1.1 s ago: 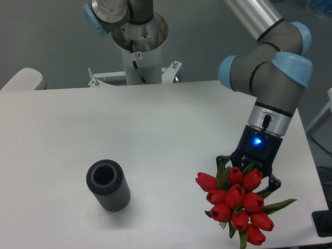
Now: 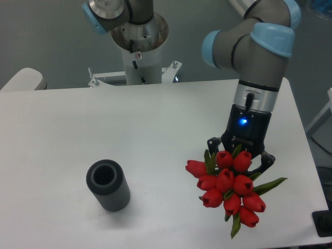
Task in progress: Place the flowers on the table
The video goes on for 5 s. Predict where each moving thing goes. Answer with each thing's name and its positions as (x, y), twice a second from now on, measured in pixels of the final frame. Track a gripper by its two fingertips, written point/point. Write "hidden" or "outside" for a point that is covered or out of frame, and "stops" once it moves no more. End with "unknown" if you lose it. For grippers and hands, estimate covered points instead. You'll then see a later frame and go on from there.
red tulip bouquet: (231, 187) (224, 184) (217, 182) (213, 180) (210, 180) (208, 183) (208, 184) stops
gripper: (238, 193)/(225, 188) (228, 189)/(216, 185) (231, 177)/(221, 172) (230, 170)/(221, 165) (221, 175)/(214, 169) (219, 179)/(212, 173) (219, 180)/(212, 174) (217, 182)/(210, 175) (224, 188)/(207, 172) (227, 202)/(206, 185) (231, 209)/(205, 189)

